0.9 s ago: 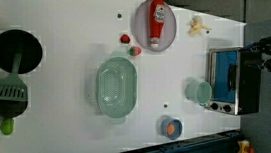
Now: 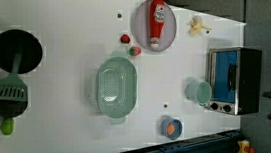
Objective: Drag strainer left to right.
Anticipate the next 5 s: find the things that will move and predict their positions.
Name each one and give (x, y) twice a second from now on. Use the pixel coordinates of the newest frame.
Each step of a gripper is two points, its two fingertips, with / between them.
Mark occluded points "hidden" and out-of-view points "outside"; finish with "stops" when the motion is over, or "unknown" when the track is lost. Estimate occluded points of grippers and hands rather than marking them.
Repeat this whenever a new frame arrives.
green oval strainer: (117, 87) (117, 87) (117, 87) (117, 87) (117, 87) (117, 87) (118, 87) (125, 86) (136, 84) (151, 79) (161, 81)
black robot gripper: outside outside (126, 89)/(136, 113) (121, 85)/(129, 107) (117, 81)/(121, 101) (115, 75)/(117, 95) (120, 72)/(122, 92) (129, 73)/(131, 92) (141, 72)/(143, 90) (157, 67)/(158, 86) (164, 69)/(165, 87)

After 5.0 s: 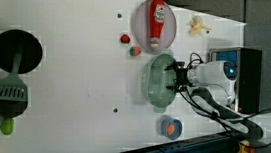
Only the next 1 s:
green oval strainer: (161, 81) (172, 82) (177, 82)
black robot gripper: (164, 69)/(166, 87) (174, 69)/(176, 87) (178, 71)/(180, 88)

